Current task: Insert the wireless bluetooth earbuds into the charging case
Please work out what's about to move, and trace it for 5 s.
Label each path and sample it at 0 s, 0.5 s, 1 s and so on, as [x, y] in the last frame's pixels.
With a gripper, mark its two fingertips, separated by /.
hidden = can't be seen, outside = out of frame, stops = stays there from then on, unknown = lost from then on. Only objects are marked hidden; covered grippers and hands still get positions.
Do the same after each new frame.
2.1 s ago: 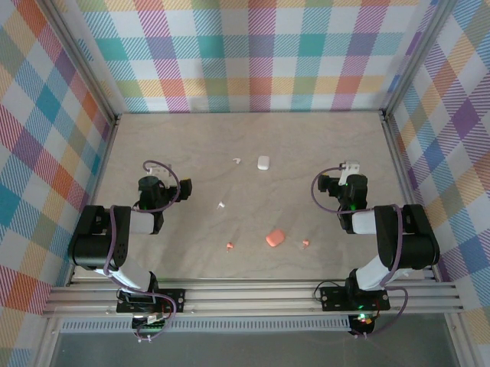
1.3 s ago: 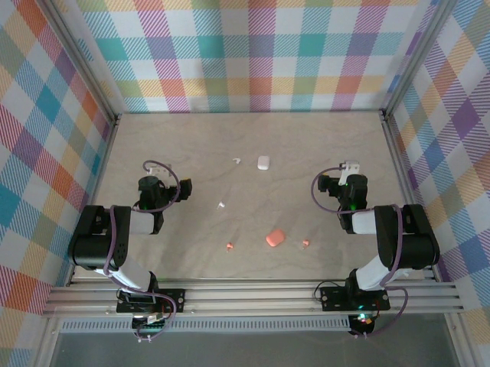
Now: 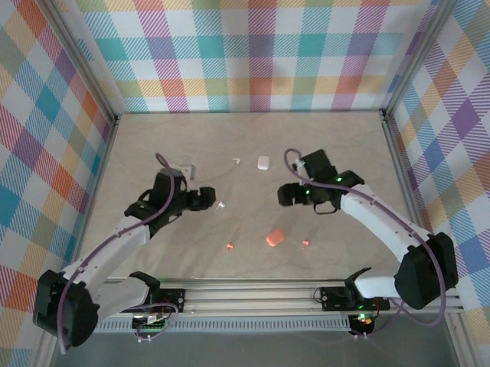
pink charging case: [276, 238] [276, 238] [276, 238] [276, 237] [277, 232] [276, 229] [275, 229] [270, 214] [262, 191] [258, 178] [256, 170]
robot's left gripper: [192, 193]/[212, 193] [208, 229]/[227, 226] [203, 223]/[221, 220] [205, 226]/[224, 223] [206, 225]/[226, 223] [205, 223]/[232, 221] [203, 221]/[230, 220] [208, 223]/[230, 227] [242, 188]/[259, 203] [259, 175]/[272, 186] [262, 175]/[265, 178]
robot's right gripper: [283, 196]/[304, 194] [268, 248]/[291, 238] [265, 250]/[286, 236] [270, 249]/[287, 239] [269, 234]/[285, 232] [267, 231]/[283, 231] [268, 232]/[284, 230] [264, 223]/[278, 223] [259, 182]/[271, 187] [255, 177]/[266, 184] [254, 172]/[267, 181]

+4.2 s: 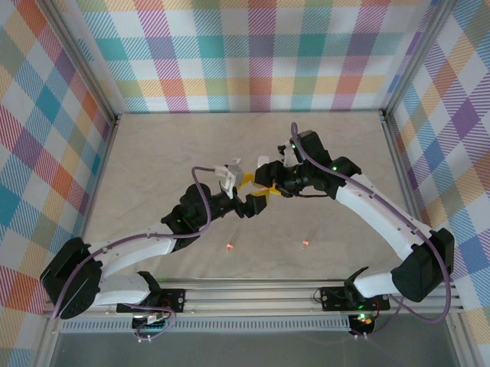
pink charging case: [260, 181] [257, 176] [254, 167] [248, 160] [246, 156] [246, 153] [246, 152] [246, 153] [246, 156] [246, 168] [248, 176]
robot's left gripper: [253, 177]/[269, 192] [262, 175]/[269, 182] [253, 168]/[257, 170] [247, 162]/[249, 163] [249, 157]/[250, 159] [251, 157]/[251, 159] [252, 155]/[252, 157] [251, 156]/[252, 158] [245, 160]/[248, 166] [224, 172]/[231, 185] [235, 172]/[238, 182]
robot's right gripper: [255, 181]/[267, 187] [255, 176]/[265, 183] [263, 166]/[273, 174] [263, 158]/[266, 160] [259, 156]/[261, 157] [254, 158]/[255, 159] [254, 156]/[255, 156] [255, 157]/[255, 157] [255, 162]/[256, 162] [256, 170]/[256, 169] [259, 178]/[259, 177]

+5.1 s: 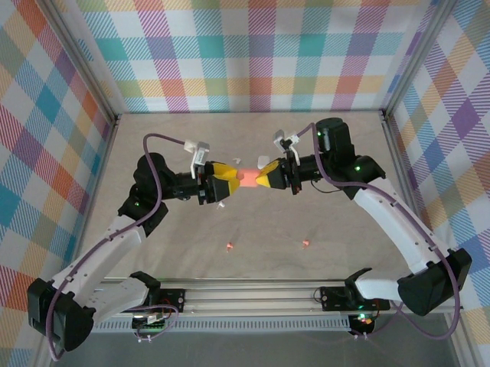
pink charging case: [249, 177] [249, 177] [247, 176] [242, 179] [240, 183] [240, 186] [235, 191] [233, 196] stops
robot's left gripper: [237, 172]/[239, 181] [243, 177]/[244, 184] [245, 180]/[245, 183] [238, 183]/[239, 186] [238, 189]/[239, 192] [238, 191]/[239, 194] [233, 198]/[234, 200] [230, 202]/[232, 204] stops
robot's right gripper: [259, 178]/[259, 178] [258, 178]/[258, 177] [258, 177]/[258, 176] [254, 181]/[255, 170] [245, 176]/[250, 165] [246, 172]/[254, 162] [266, 179]/[277, 175] [307, 241]/[312, 242] [303, 243]/[311, 245] stops

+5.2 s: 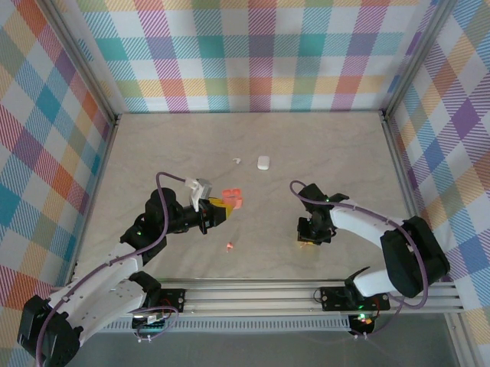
pink earbud: [304, 244] [301, 237] [298, 232] [297, 233] [298, 234] [299, 235] [296, 220] hidden hidden hidden hidden
robot's right gripper: [302, 240]/[307, 241] [302, 231]/[304, 231] [297, 229]/[300, 229] [292, 228]/[300, 228] [293, 230]/[300, 229] [296, 230]/[300, 230] [292, 210]/[295, 210] [269, 180]/[271, 179] [249, 187]/[251, 186] [244, 182]/[246, 181] [241, 183]/[242, 182]

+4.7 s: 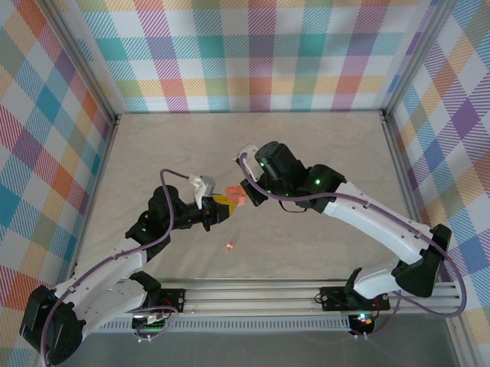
pink charging case: [236, 196] [236, 196] [236, 196] [236, 196] [235, 195] [234, 189] [232, 188] [232, 189] [230, 189] [224, 189] [217, 189]
pink earbud: hidden hidden [242, 196] [242, 196] [241, 196] hidden [237, 188] [236, 189] [234, 189] [229, 189] [221, 188]
robot's left gripper: [233, 202]/[235, 205] [233, 202]/[235, 205] [233, 202]/[235, 205] [233, 202]/[235, 204] [233, 201]/[235, 203] [232, 194]/[233, 197] [231, 193]/[233, 196] [230, 195]/[232, 199] [229, 196]/[231, 200] [223, 197]/[226, 201] [217, 195]/[220, 199]
robot's right gripper: [244, 183]/[245, 181] [241, 186]/[242, 185] [241, 189]/[242, 188] [242, 190]/[243, 189] [240, 191]/[245, 189] [236, 188]/[247, 185] [244, 180]/[253, 177] [240, 187]/[241, 186] [241, 187]/[243, 187] [247, 182]/[250, 181] [250, 198]/[254, 197]

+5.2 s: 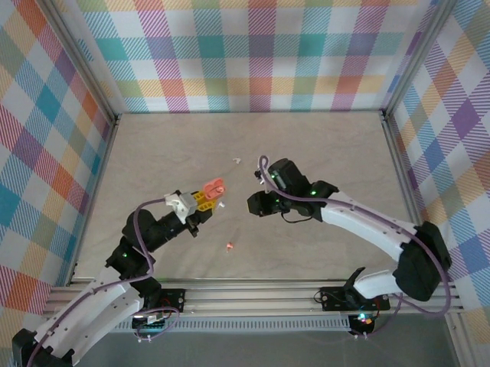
pink charging case: [214, 189] [204, 196] [202, 199] [201, 199] [200, 199] [191, 195] [187, 196] [187, 197] [187, 197] [186, 198] [206, 193]
pink earbud: [218, 188] [209, 195] [206, 198] [205, 199] [204, 197] [195, 193] [191, 195] [191, 195] [191, 196] [191, 196] [211, 193]
pink earbud: [229, 247] [229, 247] [229, 247] [229, 247] [229, 247] [229, 247] [229, 247] [229, 247] [229, 247] [237, 236] [259, 213]
robot's left gripper: [212, 196]/[215, 199] [202, 203]/[205, 207] [201, 205]/[204, 209] [200, 206]/[203, 209] [199, 206]/[202, 209] [191, 202]/[195, 205] [187, 204]/[191, 207] [187, 205]/[191, 207] [187, 205]/[191, 207] [187, 205]/[191, 208] [205, 202]/[209, 204]
robot's right gripper: [248, 206]/[251, 205] [236, 235]/[241, 234] [226, 241]/[233, 238] [229, 246]/[236, 242] [229, 244]/[240, 243] [233, 246]/[241, 248] [225, 242]/[235, 244] [225, 244]/[235, 246] [227, 244]/[233, 245] [237, 232]/[240, 232] [259, 210]/[263, 211]

